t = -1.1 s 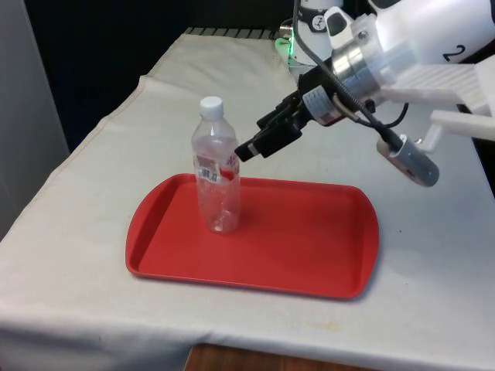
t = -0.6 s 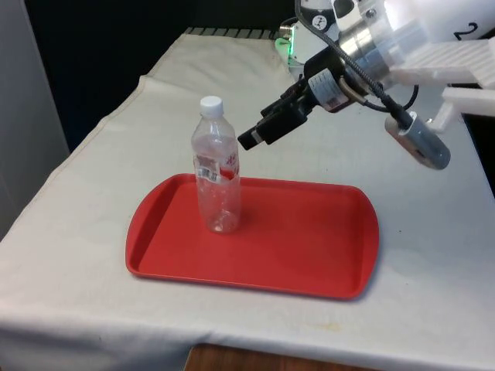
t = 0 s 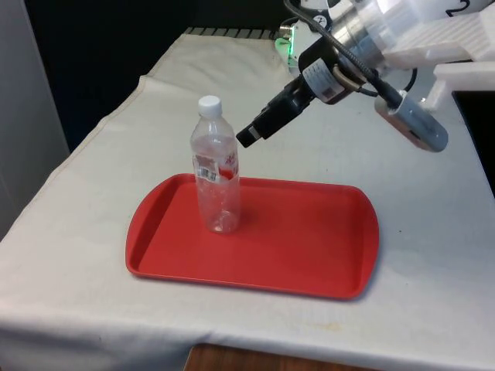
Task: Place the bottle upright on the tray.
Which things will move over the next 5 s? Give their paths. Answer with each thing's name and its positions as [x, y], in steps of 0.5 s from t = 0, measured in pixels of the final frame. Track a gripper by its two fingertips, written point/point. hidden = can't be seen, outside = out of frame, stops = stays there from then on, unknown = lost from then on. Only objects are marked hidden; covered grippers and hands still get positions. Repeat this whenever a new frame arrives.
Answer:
black robot gripper: [240, 139]/[260, 121] [238, 133]/[262, 113] [237, 126]/[264, 104] [238, 118]/[270, 96] [239, 110]/[275, 88] [243, 99]/[278, 79] [243, 91]/[280, 71] [239, 86]/[277, 65] [234, 81]/[274, 59] [226, 76]/[267, 54] [215, 72]/[256, 49]

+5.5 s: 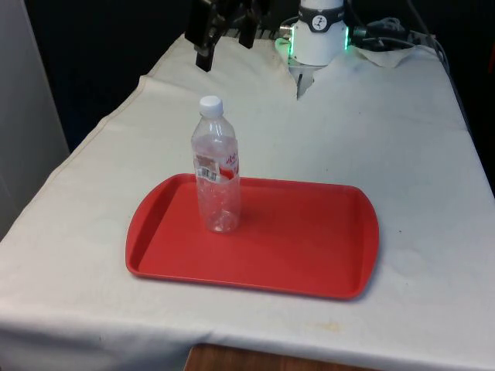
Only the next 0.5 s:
black robot gripper: [203, 68]/[245, 45] [188, 62]/[231, 42]

